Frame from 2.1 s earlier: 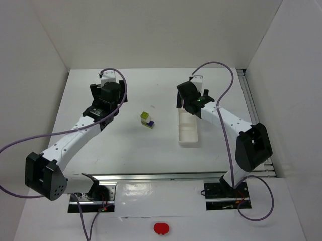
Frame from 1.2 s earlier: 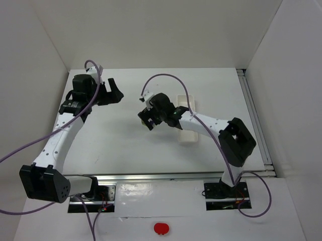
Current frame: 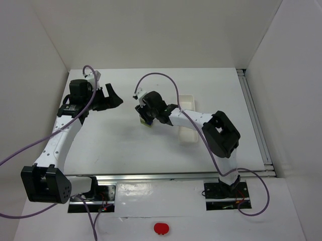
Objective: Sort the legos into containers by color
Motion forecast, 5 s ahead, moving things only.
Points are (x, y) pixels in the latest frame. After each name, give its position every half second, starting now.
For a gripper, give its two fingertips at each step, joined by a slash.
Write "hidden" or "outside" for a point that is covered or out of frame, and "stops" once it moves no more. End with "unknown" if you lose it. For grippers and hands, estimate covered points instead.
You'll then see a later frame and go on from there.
small lime green brick: hidden hidden (165, 98) (163, 104) (161, 108) (171, 97) (181, 98) (187, 104) hidden hidden hidden
thin white plate: hidden hidden (163, 103) (162, 109) (160, 113) (155, 112) hidden hidden hidden hidden hidden
small lime green brick: (144, 120) (147, 118) (158, 108) (159, 112) (158, 116) hidden hidden hidden hidden hidden hidden
dark blue plate: (149, 123) (152, 121) (160, 111) (161, 116) (160, 121) (156, 121) (153, 116) (151, 110) (147, 99) stops
long lime green brick: (146, 124) (149, 121) (157, 113) (158, 119) (157, 124) (153, 123) (150, 119) (148, 113) (145, 102) stops
robot's left gripper: (107, 103)/(122, 100) (110, 105)/(123, 103) (129, 111)/(135, 110) (150, 112)/(153, 117) (159, 115)/(161, 120) (157, 117)/(158, 118) (152, 111)/(154, 112) (150, 108)/(153, 108) (147, 96)/(148, 95) stops
robot's right gripper: (142, 117)/(147, 112) (142, 116)/(147, 112) (163, 98)/(167, 96) (164, 108)/(166, 106) (162, 110)/(163, 109) (168, 101)/(172, 100) (185, 96)/(191, 97) (182, 98)/(194, 99) (165, 101)/(175, 99) (151, 108)/(157, 107) (148, 103)/(151, 103)

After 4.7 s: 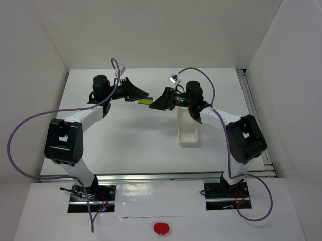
dark blue plate: (147, 98) (146, 98) (146, 98) (142, 98) (141, 99) (142, 99) (144, 99) (146, 99) (144, 100) stops
long lime green brick: (145, 101) (144, 102) (145, 108) (167, 104) (181, 99) (186, 107) stops
robot's left gripper: (147, 96)/(148, 95) (146, 96)/(147, 94) (146, 96)/(147, 95) (140, 92)/(142, 91) (140, 97)/(142, 95) (141, 97)/(143, 96) (145, 95)/(146, 94) stops
robot's right gripper: (149, 106)/(154, 106) (148, 103)/(149, 103) (148, 109)/(151, 109) (172, 101)/(177, 102) (185, 104)/(191, 105) (183, 100)/(189, 100) (155, 105)/(164, 101) (148, 106)/(152, 102) (147, 102)/(148, 101) stops

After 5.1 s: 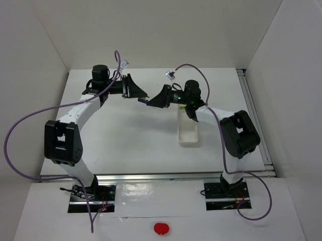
thin white plate: (145, 96) (145, 96) (145, 93) (139, 92) (138, 92) (141, 95) (145, 98) (145, 98) (145, 94) (144, 91) (142, 89)
small lime green brick: (143, 97) (143, 97) (142, 94) (136, 94) (135, 94) (138, 96) (142, 99) (143, 100) (142, 97) (141, 93) (141, 92)
dark blue plate: (143, 101) (143, 101) (144, 107) (173, 103) (184, 113) (184, 118) stops
robot's left gripper: (145, 95)/(147, 95) (145, 93)/(146, 93) (144, 90)/(145, 89) (136, 91)/(139, 89) (135, 91)/(138, 89) (137, 92)/(140, 91) (144, 95)/(146, 95) (145, 96)/(146, 96) (143, 93)/(145, 92) (141, 89)/(143, 88) (141, 88)/(143, 87)
robot's right gripper: (147, 103)/(148, 103) (147, 104)/(148, 103) (146, 111)/(149, 109) (176, 106)/(181, 106) (184, 117)/(190, 117) (182, 112)/(190, 112) (154, 99)/(161, 95) (149, 100)/(152, 98) (148, 100)/(153, 98) (144, 95)/(146, 95) (140, 94)/(141, 94)

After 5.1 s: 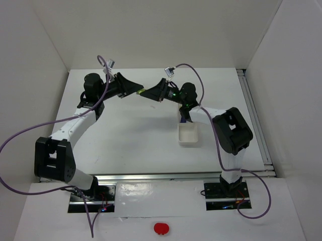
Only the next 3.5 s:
thin white plate: (142, 89) (142, 89) (143, 88) (143, 90) (155, 115) (166, 128) hidden (187, 131)
small lime green brick: (141, 91) (144, 94) (149, 100) (169, 97) hidden (183, 102) stops
robot's left gripper: (140, 88)/(143, 87) (141, 89)/(143, 88) (141, 86)/(143, 85) (138, 87)/(142, 86) (151, 112)/(155, 112) (164, 124)/(168, 125) (186, 125)/(191, 127) (181, 118)/(193, 123)
robot's right gripper: (140, 94)/(141, 94) (140, 96)/(142, 96) (145, 102)/(147, 102) (172, 99)/(178, 100) (182, 100)/(187, 100) (185, 99)/(199, 101) (220, 86)/(234, 95) (223, 88)/(237, 100)

